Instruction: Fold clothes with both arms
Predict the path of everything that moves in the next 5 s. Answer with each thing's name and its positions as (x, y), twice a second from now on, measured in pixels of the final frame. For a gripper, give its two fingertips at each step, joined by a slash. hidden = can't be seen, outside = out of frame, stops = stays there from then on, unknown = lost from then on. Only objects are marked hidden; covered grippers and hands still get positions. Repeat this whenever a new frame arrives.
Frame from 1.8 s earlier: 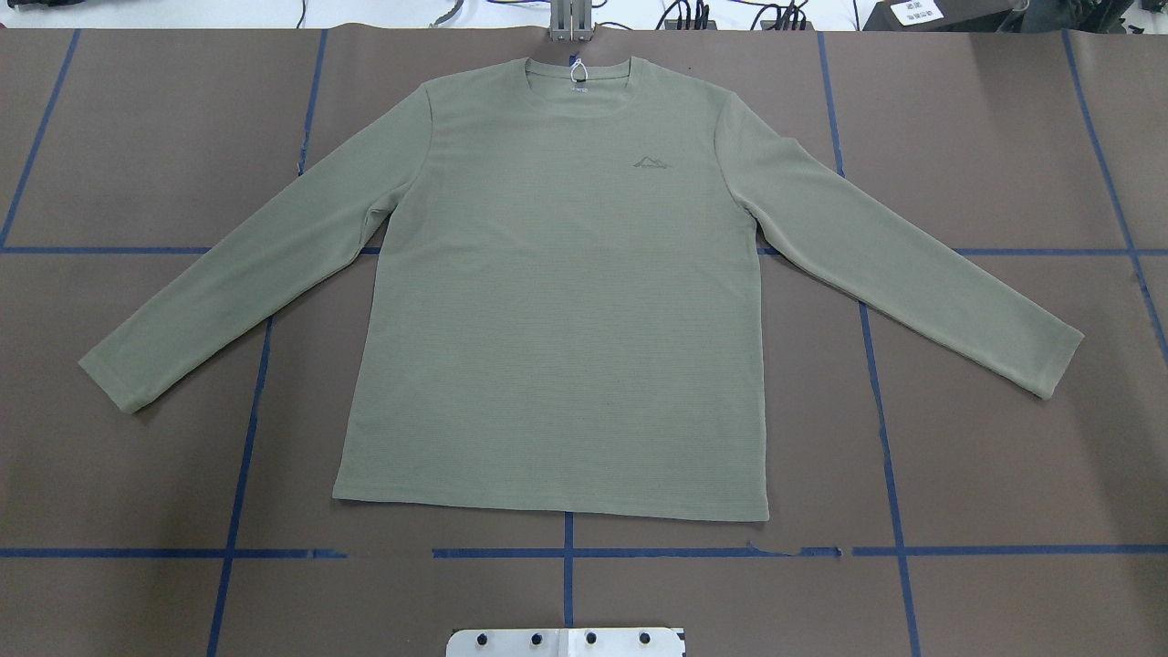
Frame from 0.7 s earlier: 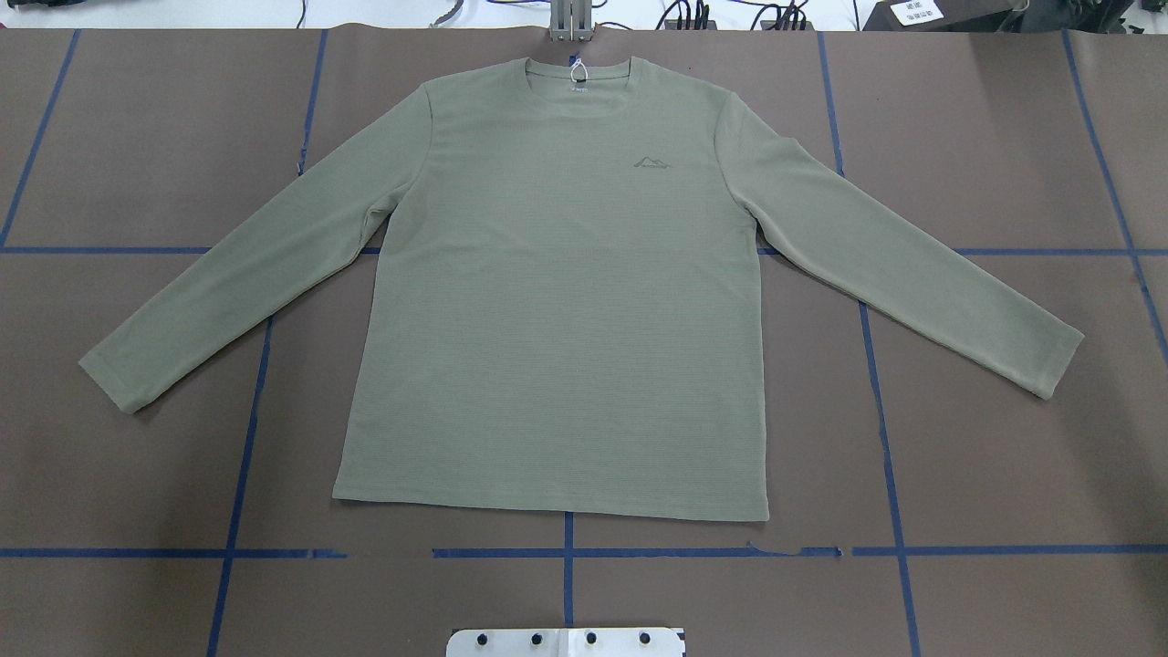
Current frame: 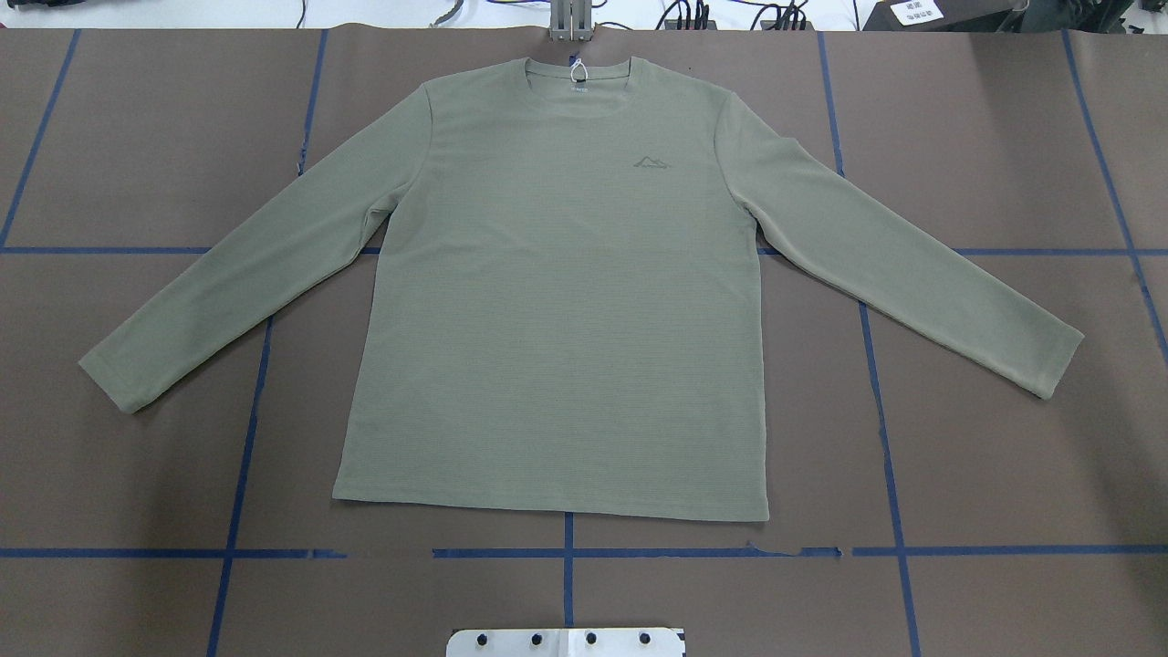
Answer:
robot's right gripper: outside outside (1104, 290)/(1149, 294) (1064, 297)/(1106, 298) (1050, 321)/(1092, 321) (1050, 332)/(1092, 332) (1049, 333)/(1087, 333) (1062, 331)/(1063, 331) (1061, 330)/(1065, 330) (1047, 332)/(1082, 331) (1050, 334)/(1085, 334)

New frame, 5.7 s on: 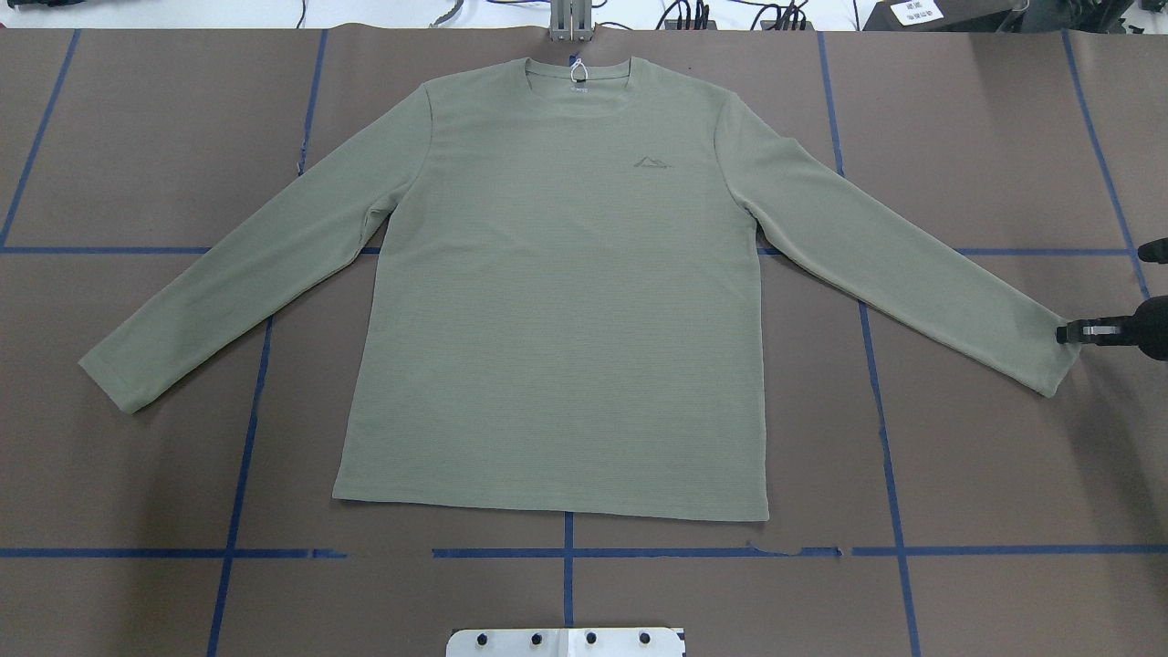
green long-sleeved shirt: (571, 290) (571, 290) (569, 288) (553, 287) (536, 287) (527, 292) stops
robot's left gripper: outside outside outside outside outside outside outside outside outside outside (1, 300)/(56, 344)
robot's right gripper: (1056, 335)/(1076, 335) (1057, 321)/(1059, 321) (1038, 268)/(1040, 268) (891, 187)/(894, 188) (676, 77)/(678, 77) (486, 76)/(488, 76) (432, 123)/(442, 126) (391, 102)/(439, 118) (417, 63)/(493, 89) (665, 83)/(746, 89) (955, 154)/(1033, 141)

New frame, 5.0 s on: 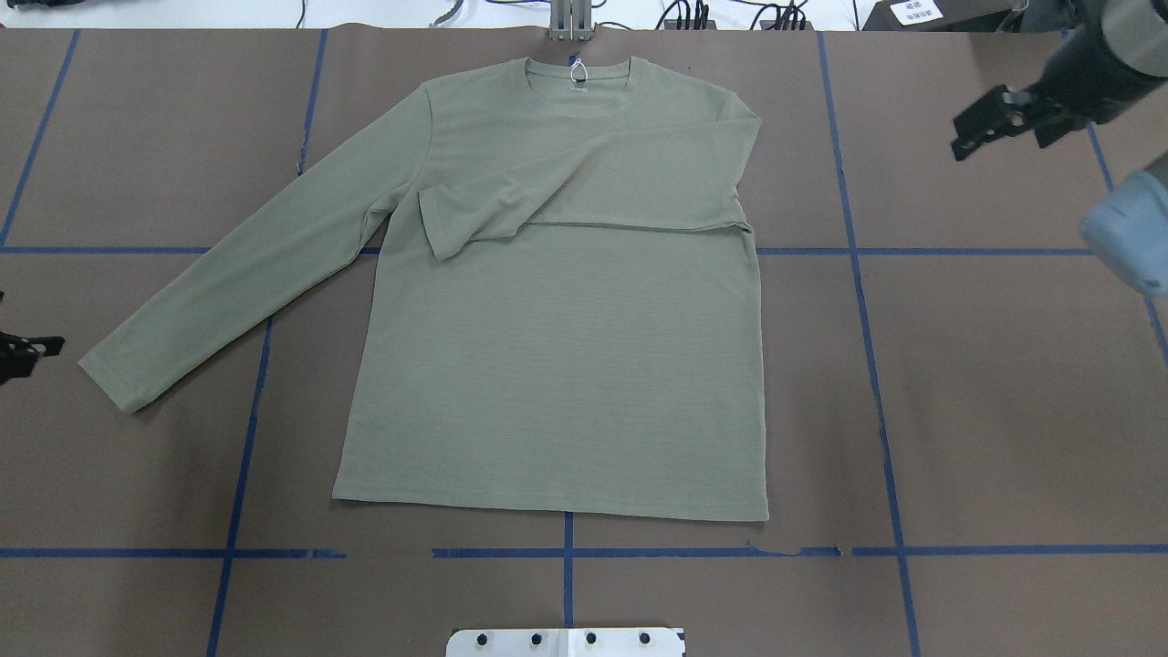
green long-sleeved shirt: (526, 294) (526, 294) (526, 294) (526, 294) (526, 294) (528, 293) (532, 292) (547, 289) (561, 292) stops
robot's left gripper: (1, 300)/(56, 344) (81, 354)/(132, 396) (103, 373)/(149, 413) (117, 385)/(147, 410) (123, 389)/(143, 406) (135, 395)/(136, 396) (157, 337)/(157, 338) (273, 192)/(274, 193) (455, 80)/(456, 80) (623, 60)/(625, 60) (713, 178)/(713, 178)
robot's right gripper: (955, 154)/(1033, 141) (1050, 205)/(1130, 190) stops

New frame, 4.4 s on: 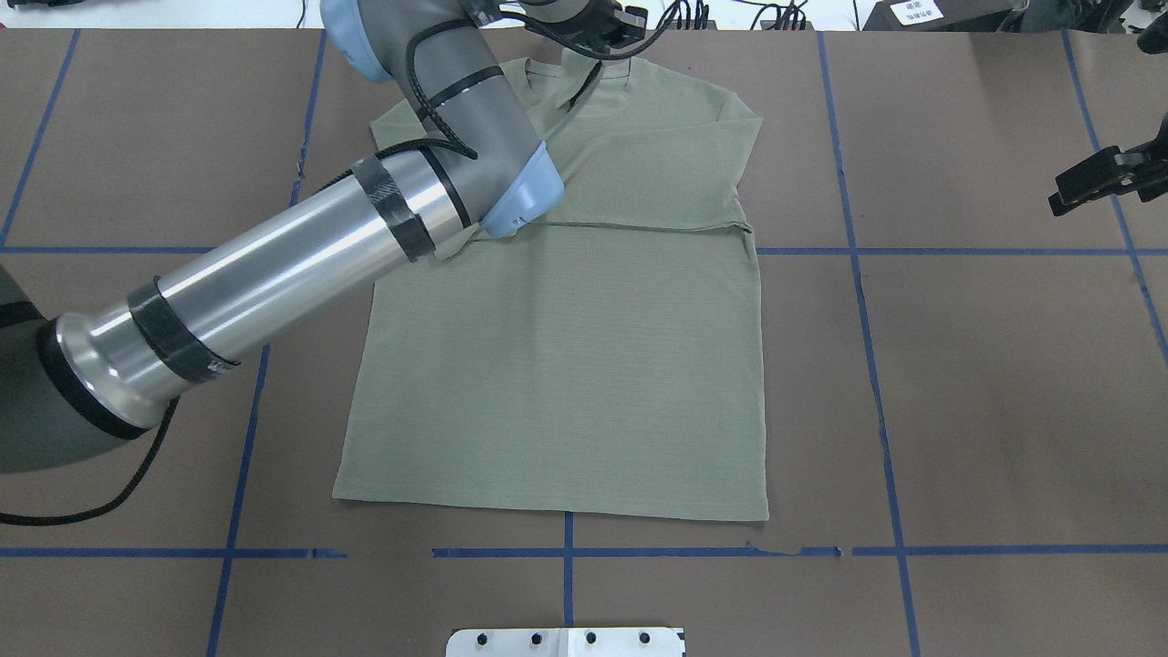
robot's left gripper: (607, 52)/(608, 52) (710, 170)/(711, 171) (712, 206)/(721, 209) (659, 179)/(713, 195) (508, 151)/(573, 171) (350, 136)/(409, 167) (306, 146)/(360, 179) (300, 151)/(355, 183) stops
robot's right gripper: (1056, 207)/(1136, 194) (1056, 208)/(1137, 194) (1055, 206)/(1135, 193) (1013, 186)/(1091, 170) (854, 176)/(931, 161) (691, 173)/(761, 161) (608, 195)/(664, 184) (609, 221)/(653, 210) (622, 226)/(654, 216) (627, 229)/(652, 221) (632, 230)/(649, 224)

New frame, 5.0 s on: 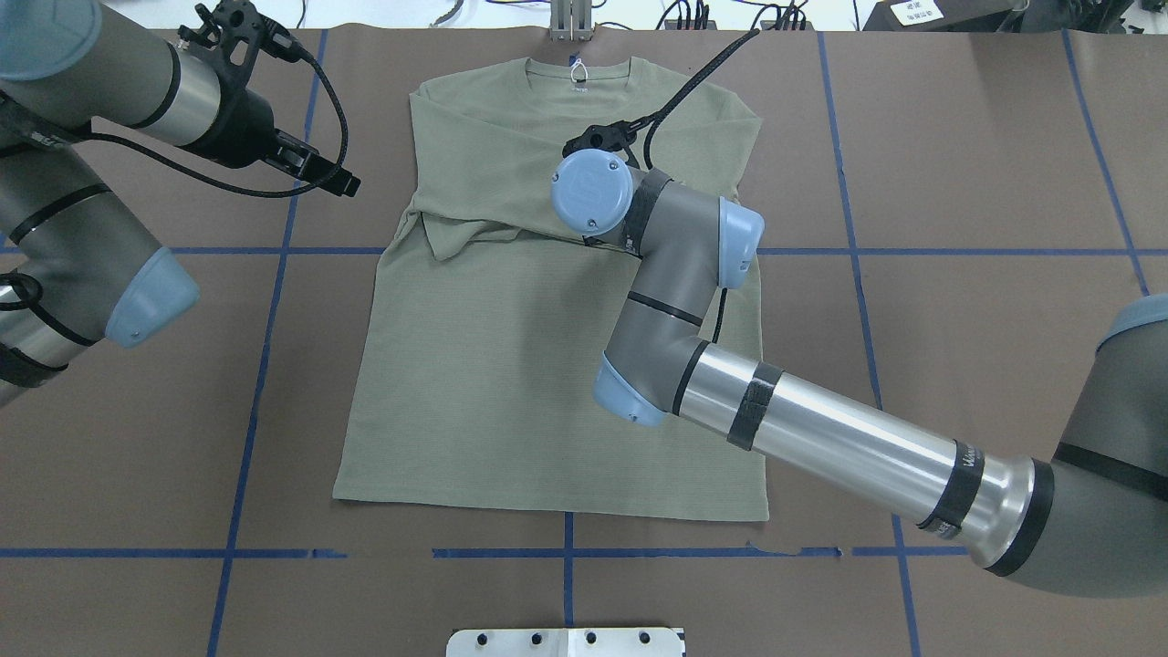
robot's left gripper: (301, 155)/(355, 187) (303, 156)/(358, 187) (307, 156)/(362, 186) (309, 154)/(364, 183) (312, 153)/(369, 180) (310, 179)/(372, 192) (304, 307)/(370, 305) (336, 428)/(379, 414) (333, 469)/(374, 454) (332, 476)/(372, 462) (335, 487)/(376, 474)
robot's right gripper: (632, 230)/(649, 224) (645, 221)/(645, 220) (708, 194)/(709, 194) (744, 178)/(745, 177) (722, 191)/(748, 181) (694, 228)/(761, 224) (718, 339)/(787, 353) (716, 418)/(781, 445) stops

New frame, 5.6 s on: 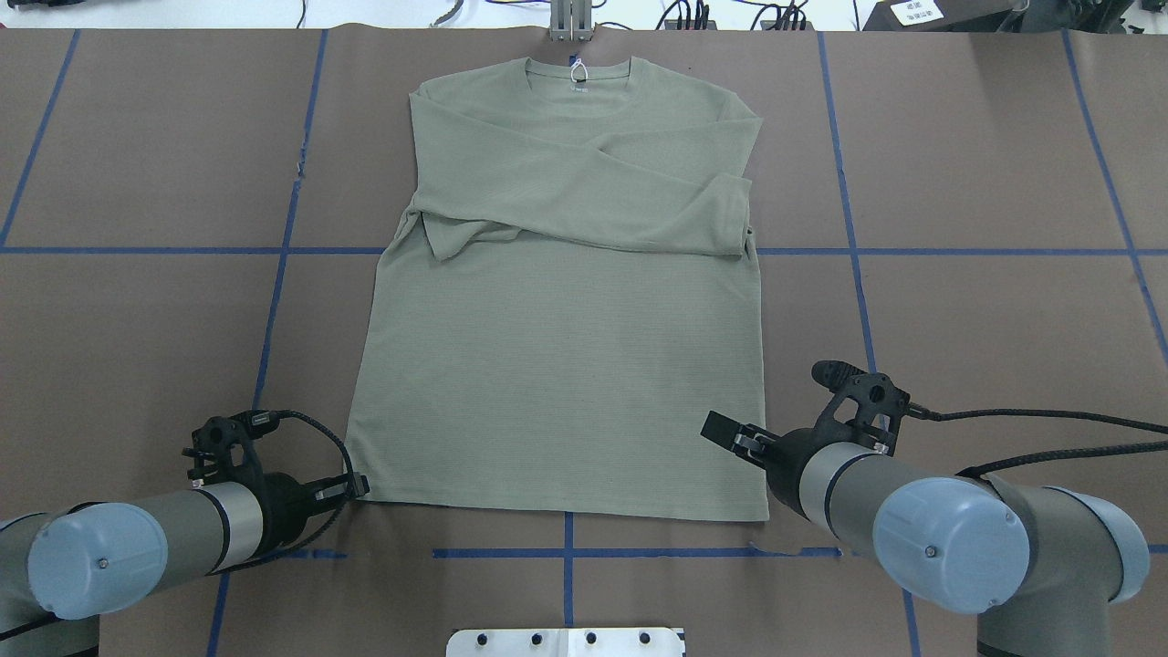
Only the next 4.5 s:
green long-sleeved shirt: (568, 297) (568, 297) (568, 297) (573, 296) (574, 294) (575, 294) (575, 294) (576, 294) (582, 340) (573, 424)
robot's left gripper: (348, 489)/(370, 482) (355, 489)/(364, 486) (360, 488)/(362, 487) (379, 480)/(381, 480) (390, 476)/(392, 476) (392, 476)/(394, 476) (392, 476)/(393, 476) (393, 477)/(394, 476) (346, 517)/(348, 517) (263, 593)/(266, 592)
robot's right gripper: (714, 424)/(780, 453) (714, 426)/(779, 455) (722, 433)/(786, 461) (750, 467)/(801, 495) (748, 484)/(801, 513) (740, 499)/(788, 525) (736, 502)/(773, 522) (753, 503)/(755, 504) (806, 533)/(809, 535) (858, 564)/(861, 566)

